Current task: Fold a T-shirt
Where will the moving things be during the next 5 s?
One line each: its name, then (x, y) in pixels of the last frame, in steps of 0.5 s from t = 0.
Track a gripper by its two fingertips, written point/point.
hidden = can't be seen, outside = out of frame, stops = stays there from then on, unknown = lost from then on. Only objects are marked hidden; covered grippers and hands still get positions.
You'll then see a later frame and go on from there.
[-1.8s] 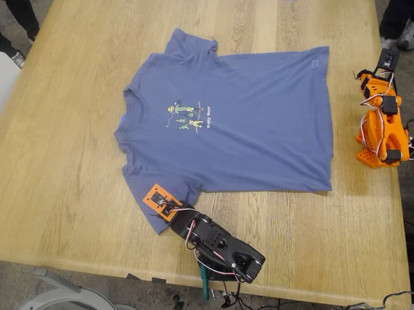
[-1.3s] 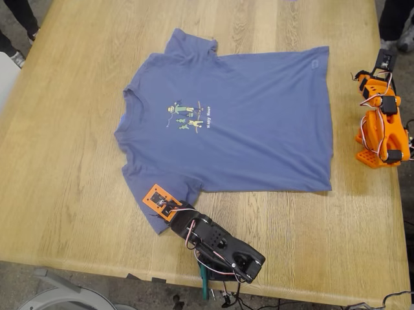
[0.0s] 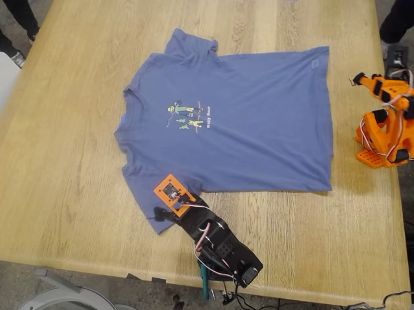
left gripper: (156, 217)/(158, 211) (148, 204)/(149, 197) (142, 177)/(141, 169) (133, 165)/(130, 158) (125, 167)/(120, 162) (128, 174)/(122, 168) (121, 168)/(116, 162) (122, 167)/(117, 161) (124, 158)/(120, 153) (128, 154)/(126, 150) (131, 153)/(129, 149)
right gripper: (354, 82)/(357, 77) (346, 79)/(348, 71) (321, 92)/(326, 77) (294, 108)/(298, 89) (273, 119)/(275, 99) (261, 131)/(263, 111) (254, 144)/(255, 125) (252, 150)/(252, 131) (246, 152)/(246, 138) (241, 152)/(242, 144) (238, 156)/(238, 150)

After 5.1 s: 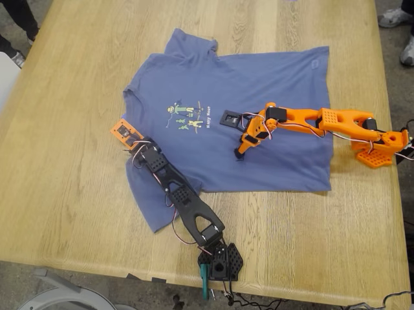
blue T-shirt: (225, 125) (224, 123) (228, 120) (238, 115) (248, 109) (256, 105) stops
left gripper: (131, 153)/(129, 149) (145, 146)/(143, 142) (158, 129)/(156, 125) (200, 124)/(200, 121) (242, 119)/(243, 116) (281, 121)/(284, 118) (293, 134)/(296, 133) (292, 134)/(295, 132) stops
right gripper: (237, 157)/(237, 152) (227, 156)/(225, 150) (230, 149)/(228, 143) (237, 130)/(236, 125) (245, 111)/(244, 106) (250, 96)/(249, 92) stops

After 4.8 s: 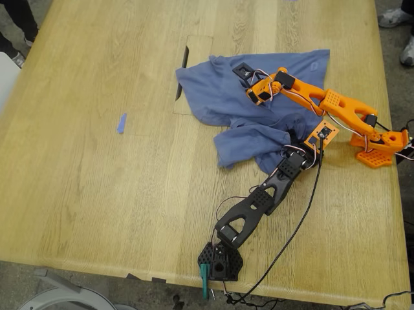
blue T-shirt: (256, 105) (256, 104) (257, 103) (256, 100) (256, 92) (256, 86) (256, 89) (260, 86) (281, 78) (303, 70) (328, 77)
left gripper: (290, 132)/(293, 130) (291, 131)/(294, 129) (292, 130)/(296, 128) (285, 125)/(288, 123) (263, 108)/(267, 107) (243, 90)/(247, 89) (232, 84)/(236, 84) (231, 68)/(236, 68) (251, 65)/(257, 66) (271, 61)/(278, 63) (308, 82)/(314, 86)
right gripper: (248, 96)/(246, 92) (250, 91)/(249, 87) (253, 87)/(251, 83) (255, 81)/(254, 77) (259, 72)/(258, 67) (265, 59)/(264, 53) (270, 45)/(270, 40) (276, 29)/(278, 23) (302, 15)/(305, 11) (329, 0)/(332, 0) outside

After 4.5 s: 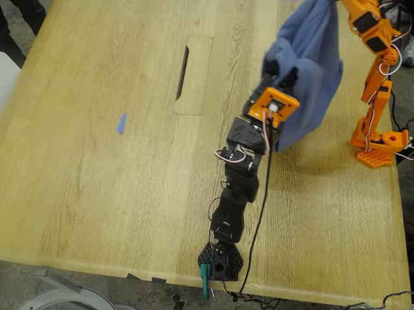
blue T-shirt: (303, 70) (328, 77) (352, 84) (337, 88) (294, 89) (281, 81) (305, 72) (344, 82) (343, 98) (313, 115) (296, 128)
left gripper: (271, 61)/(278, 63) (308, 82)/(314, 86) (344, 103)/(350, 108) (336, 115)/(341, 120) (297, 120)/(302, 124) (274, 107)/(280, 110) (293, 88)/(299, 91) (333, 97)/(339, 102) (323, 107)/(329, 111) (279, 103)/(285, 106) (251, 116)/(256, 117)
right gripper: (329, 0)/(332, 0) outside outside outside (313, 29)/(316, 22) (307, 16)/(310, 9) outside outside outside (340, 52)/(342, 46) (311, 71)/(311, 65)

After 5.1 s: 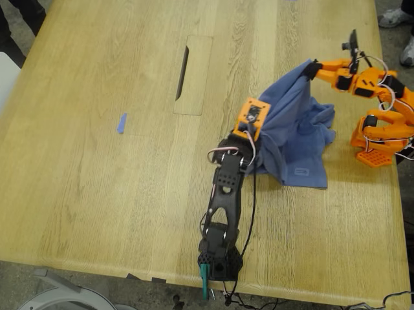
blue T-shirt: (293, 131) (282, 129) (273, 128) (269, 128) (264, 128) (259, 127) (256, 126) (257, 125) (266, 127) (275, 133) (282, 142)
left gripper: (246, 119)/(250, 119) (220, 119)/(224, 119) (201, 119)/(205, 118) (193, 120)/(198, 119) (186, 121)/(191, 119) (181, 120)/(186, 118) (178, 118)/(183, 117) (179, 119)/(184, 117) (209, 120)/(213, 120) (250, 139)/(254, 140) (280, 161)/(284, 164)
right gripper: (305, 74)/(305, 68) (280, 75)/(281, 69) (259, 75)/(261, 69) (246, 75)/(247, 69) (235, 75)/(236, 69) (228, 73)/(230, 67) (224, 69)/(226, 63) (222, 66)/(224, 61) (245, 60)/(245, 54) (272, 65)/(272, 60) (304, 94)/(303, 89)

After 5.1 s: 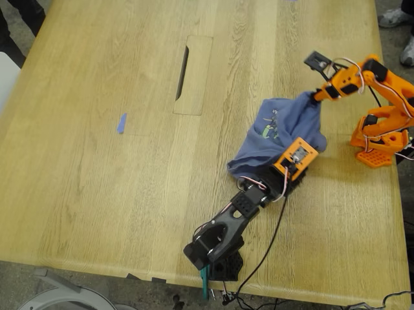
blue T-shirt: (283, 144) (285, 148) (287, 153) (288, 155) stops
left gripper: (285, 166)/(289, 169) (281, 165)/(295, 182) (276, 165)/(301, 194) (269, 160)/(299, 194) (262, 154)/(295, 189) (264, 153)/(285, 171) (254, 158)/(267, 164) (235, 162)/(243, 163) (249, 155)/(256, 157) (259, 163)/(265, 165) (246, 165)/(252, 167)
right gripper: (311, 101)/(310, 96) (317, 111)/(316, 104) (324, 120)/(322, 113) (318, 117)/(317, 109) (310, 110)/(308, 103) (296, 117)/(295, 110) (298, 127)/(296, 121) (313, 123)/(312, 118) (310, 113)/(309, 107) (306, 129)/(304, 123) (307, 136)/(306, 130)

